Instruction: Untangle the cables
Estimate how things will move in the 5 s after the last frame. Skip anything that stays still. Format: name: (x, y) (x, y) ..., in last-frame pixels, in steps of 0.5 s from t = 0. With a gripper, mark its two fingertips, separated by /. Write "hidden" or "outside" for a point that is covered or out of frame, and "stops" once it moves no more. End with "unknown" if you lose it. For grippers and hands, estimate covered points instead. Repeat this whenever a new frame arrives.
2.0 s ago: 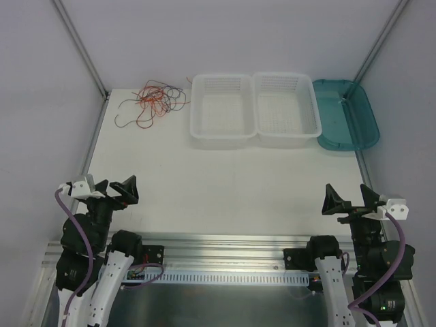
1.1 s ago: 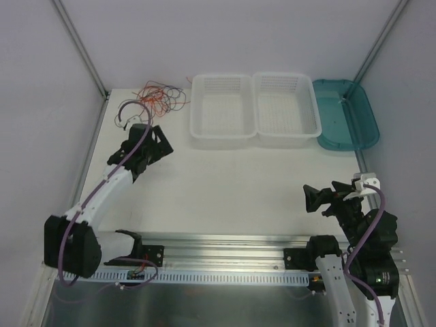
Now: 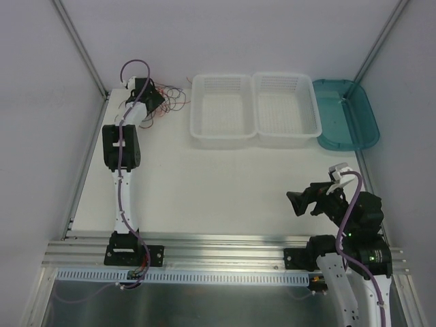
orange cable: (156, 102) (159, 113) (183, 157) (205, 183) (218, 190) stops
thin black cable: (163, 99) (163, 109) (185, 149) (208, 180) (224, 189) (227, 189) stops
thin dark brown cable: (162, 101) (162, 110) (186, 151) (209, 182) (224, 191) (227, 191) stops
thin dark purple cable: (171, 97) (170, 106) (188, 144) (213, 173) (232, 181) (236, 181) stops
dark brown cable: (138, 112) (138, 114) (166, 149) (186, 176) (203, 184) stops
robot's left gripper: (150, 111)/(160, 102) (157, 121)/(158, 120) (182, 161)/(183, 160) (206, 196)/(207, 196) (218, 199)/(218, 199) (205, 195)/(222, 203) (190, 177)/(212, 180) (165, 175)/(187, 173) (155, 177)/(177, 178) (157, 181)/(179, 182) (170, 190)/(191, 190)
robot's right gripper: (288, 192)/(311, 184) (290, 190)/(313, 180) (285, 185)/(305, 177) (282, 187)/(301, 179) (277, 189)/(294, 183) (267, 190)/(284, 183) (253, 195)/(271, 185) (241, 195)/(261, 184) (234, 196)/(255, 186) (228, 201)/(241, 194) (225, 194)/(225, 194)

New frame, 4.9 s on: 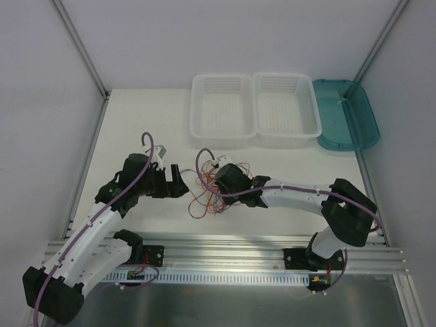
orange cable: (218, 187) (217, 187) (208, 186) (200, 184) (191, 183) (189, 187) stops
thin black cable: (227, 189) (233, 187) (246, 189) (258, 191) (271, 193) (271, 193) (271, 193) (266, 194) (246, 196) (233, 199) (229, 201)
thin dark brown cable: (227, 191) (235, 189) (252, 193) (269, 196) (286, 199) (287, 200) (287, 200) (283, 200) (265, 196) (253, 198) (249, 202)
thin dark purple cable: (236, 181) (236, 181) (229, 181) (221, 182) (214, 182) stops
dark brown cable: (203, 183) (203, 183) (194, 182) (185, 182) (176, 181) stops
robot's left gripper: (167, 188)/(188, 188) (191, 196)/(212, 197) (211, 195)/(212, 195) (174, 182)/(175, 182) (174, 183)/(175, 183) (173, 191)/(191, 187) (203, 188)/(222, 193) (208, 196)/(228, 203) (203, 186)/(224, 196) (211, 178)/(225, 191) (219, 182)/(226, 194)
robot's right gripper: (223, 196)/(223, 196) (232, 192)/(232, 192) (239, 191)/(239, 191) (295, 185)/(295, 185) (280, 191)/(290, 191) (254, 192)/(270, 188) (274, 186)/(286, 186) (280, 194)/(280, 194) (259, 190)/(259, 190) (249, 194)/(249, 194) (247, 200)/(247, 200)

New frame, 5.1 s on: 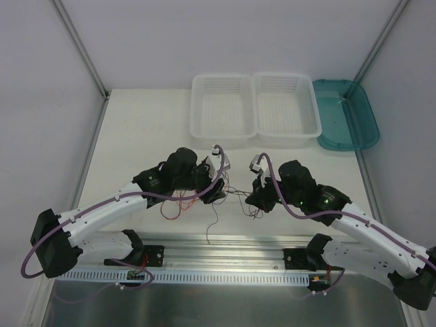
thin black cable: (228, 202) (226, 202) (227, 191) (212, 179) (208, 180) (209, 184) (206, 181) (201, 171) (196, 160) (174, 145) (172, 139)
thin dark brown cable: (249, 202) (248, 204) (251, 193) (263, 182) (253, 190) (236, 198) (237, 194) (254, 183) (271, 171) (299, 166) (288, 179)
robot's left gripper: (220, 182)/(226, 194) (225, 189)/(225, 189) (215, 177)/(216, 178) (184, 161)/(184, 161) (185, 163)/(186, 163) (194, 169)/(194, 169) (192, 168)/(193, 168) (191, 168)/(192, 168) (160, 152)/(161, 153) (138, 150)/(139, 150) (148, 143)/(149, 143)
robot's right gripper: (246, 200)/(246, 200) (245, 202)/(245, 202) (255, 192)/(255, 192) (292, 178)/(294, 178) (290, 184)/(292, 184) (249, 195)/(265, 185) (229, 187)/(238, 180) (225, 185)/(225, 185) (274, 160)/(274, 160) (319, 155)/(319, 155) (314, 154)/(314, 154)

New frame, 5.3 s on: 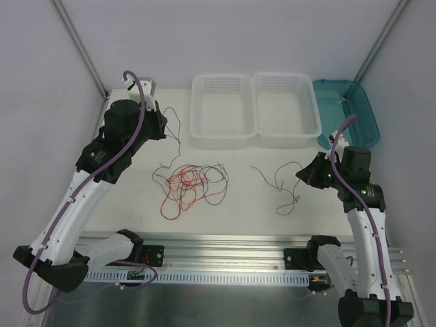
thin black cable: (170, 136) (205, 66) (211, 87) (216, 109) (219, 121) stops
thin dark brown cable: (282, 187) (271, 191) (273, 191) (275, 191) (280, 167) (290, 112) (289, 75) (283, 92) (278, 107) stops
robot's left gripper: (165, 118)/(166, 118) (189, 53)/(190, 53) (219, 79)/(219, 79) (196, 89)/(218, 94) (156, 106)/(183, 111) (144, 166)/(169, 170) (144, 166)/(169, 170) (145, 168)/(170, 172) (147, 169)/(172, 173) stops
robot's right gripper: (298, 174)/(298, 174) (285, 189)/(285, 189) (284, 191)/(284, 191) (286, 193)/(286, 193) (299, 155)/(299, 155) (309, 76)/(309, 76) (318, 34)/(318, 34) (285, 85)/(293, 87) (283, 84)/(298, 86) (268, 82)/(282, 88) (262, 92)/(268, 101)

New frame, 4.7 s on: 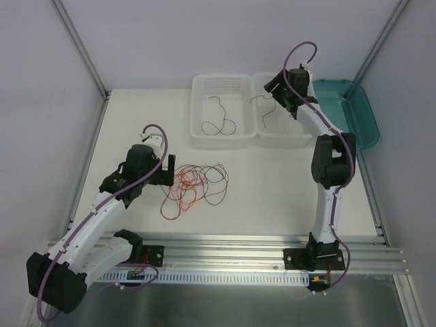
robot's left gripper: (149, 170)/(173, 174) (149, 171)/(174, 175) (149, 171)/(174, 175) (149, 171)/(174, 175) (149, 171)/(174, 175) (149, 171)/(174, 175) (149, 171)/(174, 175) (149, 170)/(173, 174) (155, 173)/(179, 177) (162, 178)/(184, 183) (167, 183)/(188, 187)
robot's right gripper: (266, 86)/(275, 96) (261, 90)/(266, 98) (261, 88)/(264, 93) (259, 89)/(261, 94) (259, 96)/(259, 96) (266, 86)/(266, 86) (281, 84)/(281, 84) (278, 103)/(291, 109) (233, 146)/(251, 143) (221, 176)/(233, 174) (223, 169)/(224, 169)

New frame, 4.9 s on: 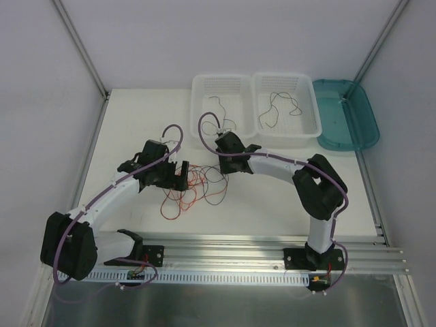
thin dark purple cable: (212, 182) (215, 179) (227, 185) (240, 192) (248, 199) (244, 200) (244, 200) (243, 200) (239, 197) (227, 191) (218, 187)
dark brown cable: (178, 182) (178, 182) (182, 182) (186, 182) stops
robot's left gripper: (166, 182)/(188, 186) (168, 188)/(188, 191) (171, 188)/(184, 190) (169, 185)/(184, 188) (172, 179)/(191, 184) (190, 186)/(209, 190) (208, 189)/(226, 189) (225, 195)/(235, 195) (234, 186)/(234, 186) (235, 165)/(236, 166) (221, 135)/(222, 136)
robot's right gripper: (222, 169)/(224, 169) (235, 158)/(235, 158) (294, 144)/(294, 144) (342, 153)/(342, 153) (288, 190)/(301, 189) (251, 189)/(262, 187) (249, 185)/(257, 183) (248, 178)/(256, 176) (247, 181)/(256, 179) (252, 172)/(261, 171) (246, 192)/(254, 188)

